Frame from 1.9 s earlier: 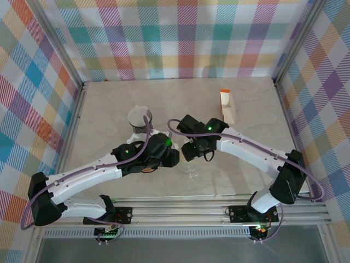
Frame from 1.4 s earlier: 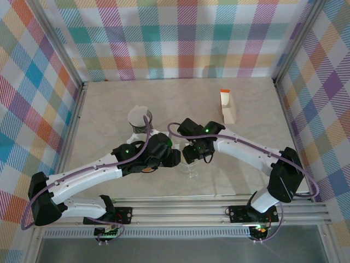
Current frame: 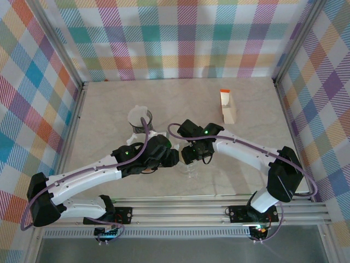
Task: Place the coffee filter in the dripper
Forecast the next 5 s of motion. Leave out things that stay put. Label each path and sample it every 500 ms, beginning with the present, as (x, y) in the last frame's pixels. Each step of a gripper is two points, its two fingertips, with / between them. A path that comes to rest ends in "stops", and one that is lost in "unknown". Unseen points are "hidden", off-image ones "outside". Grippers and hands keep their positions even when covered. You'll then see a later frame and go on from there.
robot's right gripper: (188, 159)/(201, 153) (188, 154)/(201, 148) (195, 150)/(209, 146) (197, 151)/(210, 147) (197, 151)/(209, 147) (193, 152)/(207, 147) (186, 153)/(199, 148) (185, 156)/(198, 151) (187, 151)/(201, 146) (193, 146)/(208, 142) (197, 145)/(212, 141)

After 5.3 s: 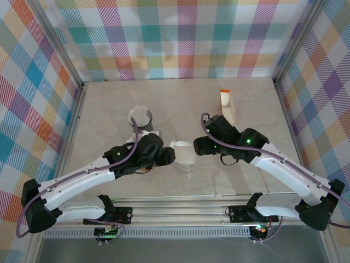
robot's left gripper: (162, 155)/(172, 154) (161, 155)/(173, 154) (162, 155)/(173, 154) (162, 155)/(174, 153) (160, 154)/(173, 152) (161, 155)/(174, 153) (162, 156)/(174, 154) (162, 156)/(174, 154) (159, 156)/(173, 154) (149, 146)/(168, 143) (100, 125)/(123, 116)
robot's right gripper: (198, 144)/(214, 141) (193, 149)/(208, 144) (187, 155)/(202, 149) (186, 156)/(200, 150) (185, 156)/(199, 150) (185, 156)/(199, 150) (185, 153)/(200, 147) (193, 142)/(209, 137) (199, 139)/(217, 135) (202, 140)/(219, 136) (200, 144)/(220, 139)

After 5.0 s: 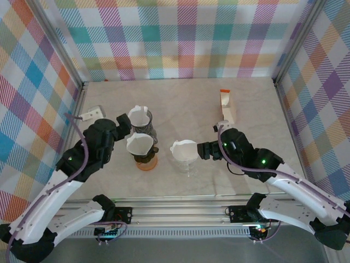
robot's left gripper: (100, 125)/(122, 116) (85, 134)/(104, 124) (94, 134)/(112, 126) (94, 135)/(112, 127) (105, 132)/(122, 128) (106, 130)/(124, 126) (106, 133)/(125, 130) stops
robot's right gripper: (200, 144)/(220, 139) (200, 148)/(219, 141) (202, 151)/(221, 144) (202, 151)/(221, 144) (204, 153)/(223, 146) (204, 153)/(223, 146) (208, 148)/(229, 143) (229, 133)/(250, 134) (231, 132)/(250, 132) (234, 129)/(252, 130) (233, 127)/(251, 127)

